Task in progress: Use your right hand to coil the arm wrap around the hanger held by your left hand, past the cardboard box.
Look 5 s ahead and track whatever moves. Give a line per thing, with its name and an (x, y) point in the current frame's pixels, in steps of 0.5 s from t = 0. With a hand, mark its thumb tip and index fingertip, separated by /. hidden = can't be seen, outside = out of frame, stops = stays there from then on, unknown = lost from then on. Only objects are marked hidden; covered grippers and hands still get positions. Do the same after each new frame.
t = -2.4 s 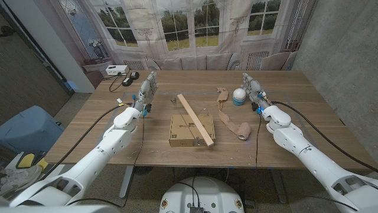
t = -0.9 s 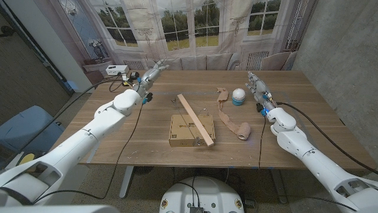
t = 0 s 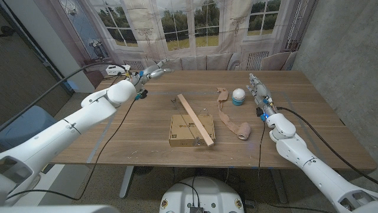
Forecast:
left hand: (173, 70)/(169, 60) (175, 75)/(173, 63) (177, 80)/(177, 67) (178, 84)/(180, 70) (177, 88)/(182, 74) (177, 91)/(185, 77) (177, 94)/(187, 81) (178, 97)/(190, 86) (179, 101)/(191, 90) (180, 104)/(192, 93) (180, 106)/(192, 98)
right hand: (247, 86)/(250, 75) (249, 87)/(253, 76) (251, 88)/(255, 77) (252, 90)/(257, 78) (253, 91)/(258, 79) (254, 92)/(259, 80) (254, 92)/(259, 80) stops

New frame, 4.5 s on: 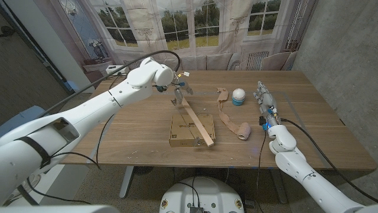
wooden clip hanger: (194, 121) (194, 121) (194, 121) (193, 120) (193, 119) (194, 119) (196, 119) (197, 120) (199, 120) (206, 118) (209, 116)
left hand: (180, 104)/(192, 93) (180, 106)/(192, 98) (183, 107)/(194, 100) (185, 108)/(196, 102) (188, 109)/(199, 104) (190, 110)/(202, 103) (193, 110)/(207, 100) (194, 110)/(209, 100) (190, 113)/(204, 107) (190, 111)/(201, 106) (190, 111)/(199, 106)

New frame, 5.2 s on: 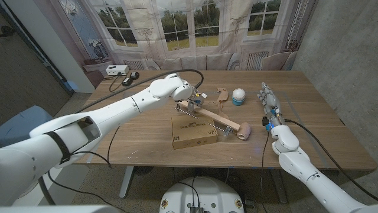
wooden clip hanger: (209, 115) (211, 112) (214, 106) (215, 96) (216, 88) (214, 84) (212, 79) (211, 78) (211, 78) (209, 78) (206, 77)
left hand: (190, 112)/(199, 106) (193, 109)/(201, 103) (198, 105)/(203, 97) (203, 98)/(206, 90) (204, 93)/(205, 84) (202, 90)/(200, 80) (199, 87)/(196, 77) (198, 86)/(195, 75) (198, 85)/(195, 74) (197, 85)/(193, 74) (194, 84)/(191, 73)
right hand: (258, 95)/(263, 83) (258, 95)/(263, 83) (259, 95)/(263, 83) (259, 94)/(263, 83) (259, 93)/(262, 83) (258, 91)/(262, 83) (257, 90)/(261, 85) (254, 95)/(259, 89) (250, 102)/(256, 94) (244, 109)/(251, 99) (240, 114)/(248, 103)

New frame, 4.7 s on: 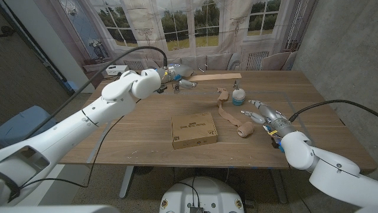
wooden clip hanger: (208, 78) (205, 77) (202, 75) (201, 73) (201, 72) (201, 72) (200, 71) (199, 70) (200, 71) (201, 72) (203, 73)
left hand: (196, 85)/(193, 74) (193, 83)/(189, 73) (190, 82)/(186, 72) (188, 81)/(184, 70) (188, 80)/(183, 69) (188, 79)/(183, 69) (187, 79)/(182, 68) (186, 78)/(182, 68) (187, 78)/(182, 68) (189, 80)/(184, 69) (190, 81)/(186, 71)
right hand: (242, 112)/(249, 101) (238, 116)/(247, 104) (235, 121)/(245, 107) (234, 125)/(245, 111) (235, 130)/(246, 115) (236, 133)/(247, 118) (238, 133)/(249, 120) (238, 133)/(248, 121) (238, 134)/(248, 121) (238, 136)/(248, 122) (236, 137)/(247, 125)

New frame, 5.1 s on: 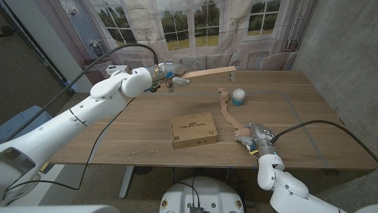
wooden clip hanger: (203, 73) (205, 74) (206, 75) (207, 76) (208, 76) (210, 74) (213, 72) (217, 74) (220, 75) (225, 78) (231, 80)
beige arm wrap: (233, 120) (237, 115) (241, 111) (246, 106) (253, 97) (265, 85) (276, 80) (284, 66) (292, 52) (289, 44) (284, 39)
left hand: (191, 82)/(186, 71) (193, 82)/(188, 72) (194, 82)/(190, 72) (195, 83)/(192, 72) (196, 82)/(193, 72) (197, 82)/(194, 71) (199, 80)/(197, 70) (202, 81)/(201, 71) (205, 83)/(206, 71) (210, 85)/(211, 73) (215, 86)/(217, 74)
right hand: (235, 137)/(246, 125) (242, 123)/(255, 116) (248, 114)/(260, 108) (253, 105)/(264, 99) (263, 93)/(275, 88) (275, 79)/(287, 72) (285, 64)/(301, 54) (292, 45)/(311, 30) (299, 26)/(322, 7) (301, 13)/(327, 0) (297, 3)/(323, 0)

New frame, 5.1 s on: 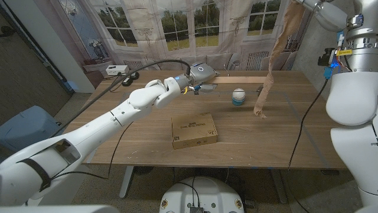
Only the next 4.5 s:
wooden clip hanger: (232, 80) (239, 83) (240, 85) (241, 85) (243, 84) (245, 84) (246, 80) (246, 74) (245, 60) (242, 57)
beige arm wrap: (282, 38) (280, 35) (282, 33) (281, 37) (285, 45) (283, 50) (280, 51) (277, 55) (269, 53) (256, 52)
left hand: (217, 86)/(219, 75) (222, 88)/(225, 76) (223, 91)/(226, 79) (223, 90)/(226, 78) (225, 89)/(228, 78) (227, 89)/(230, 78) (227, 87)/(230, 76) (227, 81)/(229, 70) (225, 72)/(223, 60) (220, 69)/(216, 58)
right hand: (296, 0)/(322, 0) (297, 0)/(322, 0) (299, 0)/(324, 0) (300, 0)/(323, 0) (303, 0)/(323, 0) (301, 0)/(318, 0) (292, 2)/(307, 0) (280, 13)/(294, 12) (270, 23)/(282, 22) (266, 28)/(277, 27)

